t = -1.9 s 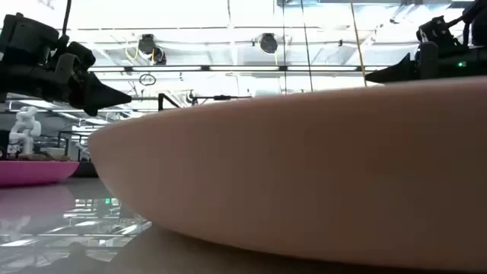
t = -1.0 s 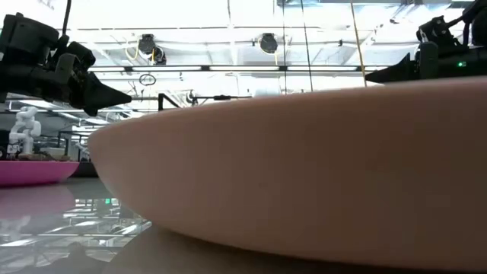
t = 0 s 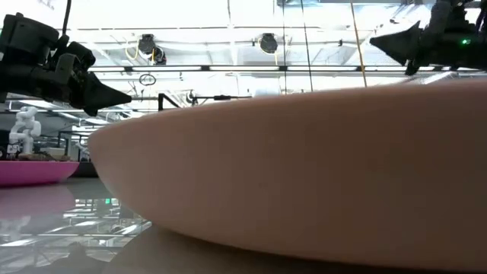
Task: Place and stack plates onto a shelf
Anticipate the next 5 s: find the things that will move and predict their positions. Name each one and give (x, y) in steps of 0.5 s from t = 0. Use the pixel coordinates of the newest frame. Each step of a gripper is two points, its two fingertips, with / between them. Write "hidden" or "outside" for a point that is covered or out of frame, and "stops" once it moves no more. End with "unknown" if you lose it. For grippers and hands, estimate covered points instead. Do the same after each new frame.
peach plate: (320, 172) (320, 172) (320, 172) (321, 163) (325, 117) (316, 39) (256, 12) (219, 75) (217, 99) (219, 100) (221, 100)
cream plate: hidden hidden hidden hidden hidden (455, 171) (448, 172) stops
robot's right gripper: (369, 47)/(369, 47) (336, 65)/(336, 65) (346, 76)/(332, 83) (332, 131)/(313, 140) (335, 186)/(321, 192) (277, 98)/(277, 98) (266, 12)/(266, 12) (234, 86)/(234, 86) (234, 104)/(235, 105) (235, 81)/(238, 86) outside

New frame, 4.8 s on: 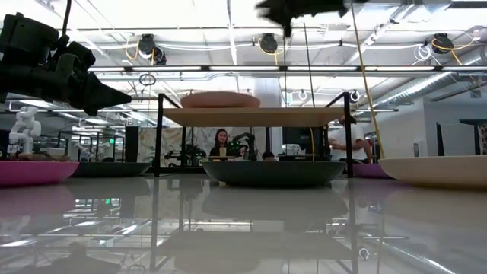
bright pink plate: (27, 173) (27, 173) (27, 173) (27, 173) (27, 173) (27, 173) (27, 173) (32, 173) (38, 173) (40, 173) (72, 149)
robot's left gripper: (132, 101)/(132, 101) (132, 101)/(132, 101) (134, 69)/(134, 69) outside outside (83, 101)/(83, 100) (70, 157)/(65, 153) (70, 167)/(62, 165) (89, 161)/(82, 160) (94, 170)/(86, 169) (86, 174)/(85, 174)
robot's right gripper: (257, 1)/(257, 8) outside outside outside outside outside outside outside outside stops

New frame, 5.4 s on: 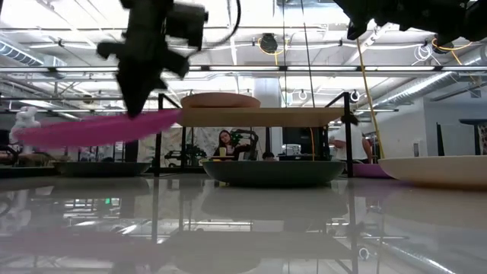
bright pink plate: (97, 129) (148, 113) (199, 97) (223, 93) (226, 95) stops
purple plate: (382, 170) (382, 170) (382, 170) (382, 170) (382, 170) (382, 170) (382, 170) (388, 163) (358, 95) (283, 55) (237, 72)
robot's left gripper: (135, 117)/(135, 117) (203, 48)/(203, 48) (194, 86)/(195, 85) (194, 74)/(199, 70) outside outside outside outside outside outside outside
robot's right gripper: outside outside outside outside (351, 2)/(345, 12) (388, 129)/(386, 127) (379, 161)/(378, 157) (388, 172)/(388, 171) (365, 91)/(365, 91) (280, 32)/(280, 32) (245, 82)/(245, 82)

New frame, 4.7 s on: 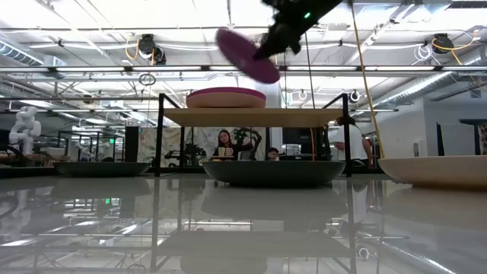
purple plate: (247, 56) (231, 82) (231, 90) stops
dark green plate: hidden hidden hidden hidden hidden hidden hidden (53, 100) (127, 65) (225, 25) (227, 64)
robot's left gripper: outside outside outside (103, 56)/(95, 40) outside outside outside outside (132, 84)/(132, 83) (206, 32)/(206, 31) (208, 80)/(209, 80)
robot's right gripper: (257, 57)/(257, 57) (246, 80)/(246, 79) (273, 25)/(272, 24) outside outside outside/(324, 2) outside/(323, 2) outside/(324, 2) outside outside (353, 2)/(348, 8)

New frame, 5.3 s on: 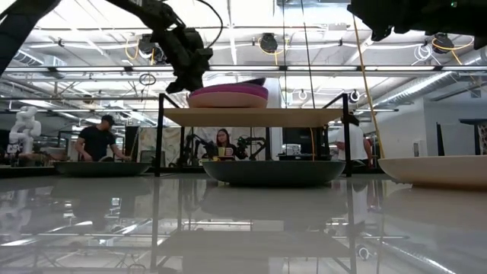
peach plate: (228, 100) (216, 101) (209, 101) (210, 102) (213, 101) stops
bright pink plate: (228, 95) (217, 96) (210, 97) (211, 98) (214, 97) stops
purple plate: (228, 92) (217, 93) (211, 94) (211, 94) (215, 93) stops
dark green plate: (228, 87) (218, 89) (212, 90) (213, 87) (212, 86) (215, 88) stops
robot's left gripper: (204, 99)/(204, 98) (191, 104)/(192, 104) (187, 106)/(190, 104) (187, 106)/(190, 103) (185, 94)/(188, 91) (187, 95)/(191, 93) (201, 87)/(203, 85) (189, 33)/(192, 31) (169, 19)/(172, 15) (176, 52)/(183, 39) (177, 51)/(185, 38)
robot's right gripper: (353, 2)/(348, 8) (353, 4)/(348, 9) (353, 6)/(347, 11) (352, 6)/(347, 12) (352, 7)/(347, 12) (352, 5)/(347, 12) (352, 6)/(347, 12) (352, 11)/(347, 17) (352, 13)/(347, 18) (349, 17)/(345, 22) (339, 47)/(336, 49)

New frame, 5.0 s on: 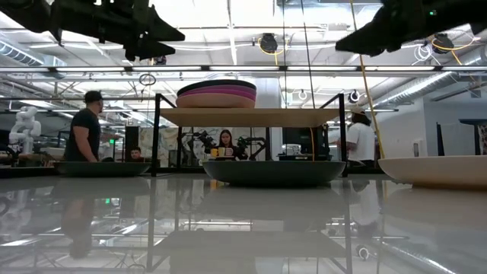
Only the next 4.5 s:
cream plate: (444, 172) (444, 172) (444, 172) (439, 172) (429, 170) (401, 139) (295, 46) (293, 84) (296, 93) (293, 98)
grey-green plate: (274, 173) (274, 173) (274, 173) (274, 173) (270, 173) (252, 173) stops
robot's right gripper: (339, 47)/(336, 49) (375, 93)/(367, 96) (397, 136)/(386, 139) (394, 164)/(382, 165) (386, 164)/(385, 164) (369, 129)/(369, 129) (316, 33)/(316, 33) (305, 72)/(305, 72) (311, 100)/(311, 100) (309, 102)/(309, 102)

